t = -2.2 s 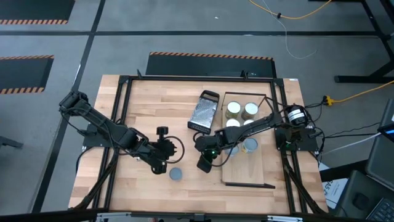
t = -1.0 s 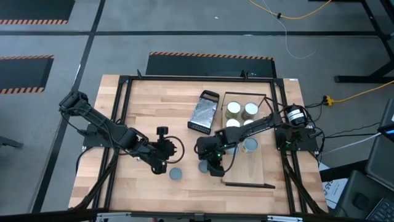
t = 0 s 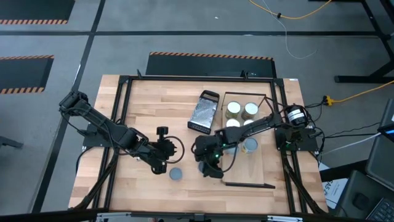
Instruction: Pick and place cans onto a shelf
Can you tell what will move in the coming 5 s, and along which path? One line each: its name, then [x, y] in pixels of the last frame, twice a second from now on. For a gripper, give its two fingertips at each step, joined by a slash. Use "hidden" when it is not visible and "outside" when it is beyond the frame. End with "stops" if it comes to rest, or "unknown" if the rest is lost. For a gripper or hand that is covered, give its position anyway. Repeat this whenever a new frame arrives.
can with grey-blue lid: [204, 166] hidden hidden hidden hidden hidden hidden [206, 162] [222, 156] hidden [249, 170]
robot's right gripper: [205, 177]/[204, 174] [198, 179]/[197, 175] [201, 178]/[200, 173] [200, 176]/[200, 171] [201, 174]/[201, 169] [202, 174]/[202, 170] [202, 173]/[203, 171] [206, 170]/[206, 170] [221, 165]/[221, 165] [244, 169]/[244, 169] [251, 174]/[251, 174]

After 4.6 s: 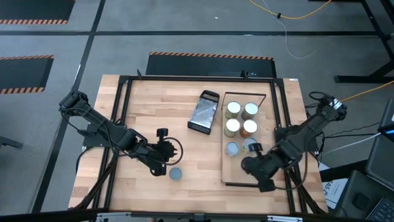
robot's left gripper: [177, 151]/[177, 153] [178, 151]/[178, 154] [178, 151]/[178, 154] [178, 151]/[178, 154] [178, 166]/[178, 168] [173, 182]/[172, 185] [174, 180]/[174, 182] stops
robot's right gripper: [249, 171]/[249, 171] [251, 175]/[251, 174] [252, 176]/[252, 176] [253, 178]/[252, 174] [253, 181]/[252, 177] [245, 180]/[244, 176] [242, 183]/[240, 179] stops

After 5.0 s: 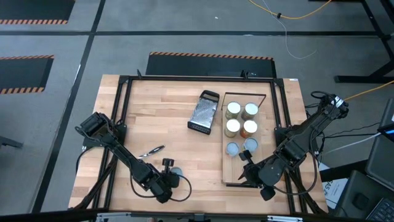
orange can with grey-blue lid: [176, 173] [182, 178] [195, 186] [199, 179] [200, 178] [199, 178] [199, 179] [197, 175] [194, 170] stops
robot's left gripper: [175, 179]/[175, 179] [180, 183]/[180, 183] [190, 191]/[189, 191] [195, 183]/[194, 184] [195, 182]/[195, 182] [195, 182]/[195, 182] [194, 183]/[194, 183] [193, 181]/[193, 181] [189, 174]/[189, 174] [190, 173]/[189, 174] [191, 170]/[190, 172]
robot's right gripper: [241, 184]/[239, 180] [235, 191]/[233, 187] [221, 181]/[218, 177] [211, 182]/[208, 179] [205, 180]/[203, 177] [207, 180]/[204, 177] [207, 181]/[204, 177] [213, 180]/[211, 177] [219, 178]/[216, 175] stops

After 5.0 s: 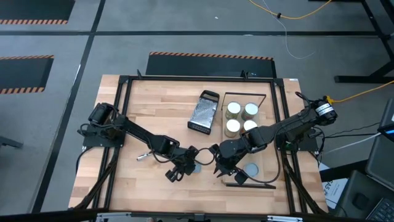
orange can with grey-blue lid: [195, 167] [195, 167] [195, 167] [195, 167] [195, 167] [195, 167] [196, 167] [197, 167] [198, 167] [200, 167] [210, 164]
robot's left gripper: [191, 170]/[190, 172] [188, 177]/[187, 178] [174, 168]/[173, 168] stops
robot's right gripper: [217, 177]/[215, 174] [213, 178]/[210, 175] [202, 166]/[200, 160] [196, 163]/[193, 157] [199, 170]/[196, 165] [199, 172]/[196, 167] [202, 176]/[198, 171] [202, 174]/[199, 169] [201, 172]/[201, 172] [201, 175]/[200, 175] [212, 172]/[212, 172]

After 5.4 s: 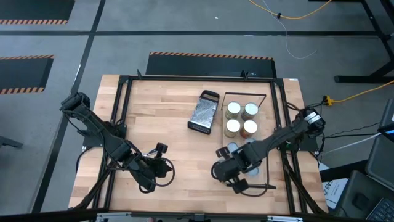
orange can with grey-blue lid: [223, 166] [230, 165] [236, 164] stops
robot's left gripper: [172, 169]/[172, 169] [172, 169]/[172, 169] [172, 169]/[172, 169] [172, 169]/[172, 170] [173, 169]/[172, 170] [173, 169]/[173, 170] [179, 167]/[179, 167] [191, 147]/[191, 147] [162, 121]/[162, 122] [149, 119]/[149, 119] [151, 124]/[151, 124]
robot's right gripper: [224, 174]/[224, 174] [234, 172]/[234, 172] [236, 170]/[236, 170] [236, 171]/[236, 171] [237, 171]/[237, 171] [238, 172]/[236, 170] [236, 173]/[235, 170] [240, 169]/[238, 166] [255, 160]/[252, 156] [262, 155]/[260, 151] [266, 146]/[264, 143]

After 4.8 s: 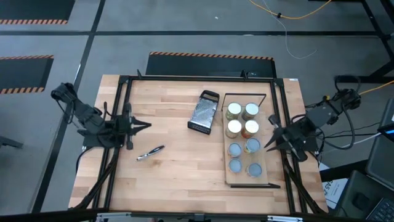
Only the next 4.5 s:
robot's right gripper: [266, 152]/[264, 149] [264, 145]/[262, 142] [252, 141]/[251, 138] [252, 139]/[251, 136] [260, 141]/[258, 138] [261, 140]/[260, 138] [260, 138]/[259, 135] [250, 135]/[249, 132] stops

